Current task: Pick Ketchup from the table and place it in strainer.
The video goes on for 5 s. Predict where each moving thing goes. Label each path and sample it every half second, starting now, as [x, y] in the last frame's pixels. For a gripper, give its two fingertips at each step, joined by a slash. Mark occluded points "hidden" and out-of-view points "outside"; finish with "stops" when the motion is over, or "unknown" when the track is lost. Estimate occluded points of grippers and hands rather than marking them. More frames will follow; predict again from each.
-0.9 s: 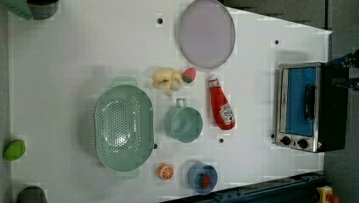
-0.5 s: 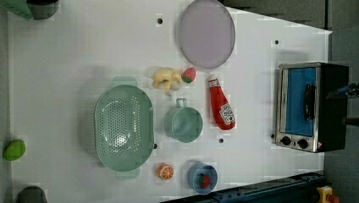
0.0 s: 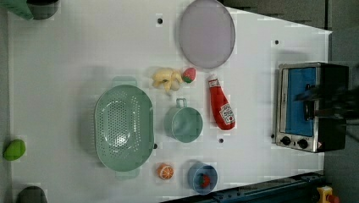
red ketchup bottle: [222, 105] [222, 105] [222, 105] [222, 104] [223, 104] [234, 106] [268, 96] [254, 98] [207, 106] [149, 112] [133, 119]
robot gripper: [295, 98]/[315, 113] [260, 103]/[269, 109] [240, 106]/[244, 108] [230, 108]/[236, 109] [221, 111]/[227, 111] [228, 114]/[234, 113] [261, 106]/[266, 106] [245, 109]/[250, 109] [197, 118]/[203, 119] [137, 124]/[143, 126] [150, 110]/[156, 112]

